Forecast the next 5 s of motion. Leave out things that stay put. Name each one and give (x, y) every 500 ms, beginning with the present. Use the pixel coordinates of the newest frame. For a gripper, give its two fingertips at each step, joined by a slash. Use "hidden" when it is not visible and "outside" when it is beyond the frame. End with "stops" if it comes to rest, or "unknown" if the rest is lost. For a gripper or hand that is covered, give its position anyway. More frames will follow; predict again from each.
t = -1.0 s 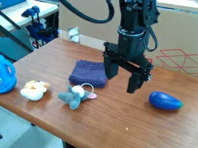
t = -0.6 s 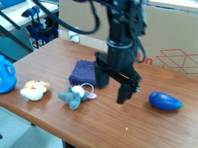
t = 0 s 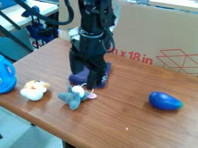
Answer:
grey plush mouse keychain: (76, 96) (76, 96) (76, 96) (75, 94) (80, 97) (116, 97) (150, 115) (161, 127) (161, 128) (167, 142) (167, 143)
black robot gripper: (75, 74)/(90, 89) (66, 83)/(79, 96) (63, 94)/(76, 105) (64, 96)/(77, 107) (70, 100)/(80, 108) (105, 100)/(115, 109) (137, 118)/(148, 128) (147, 130)/(159, 142) (146, 127)/(163, 142) (150, 117)/(169, 134) (143, 102)/(164, 120)

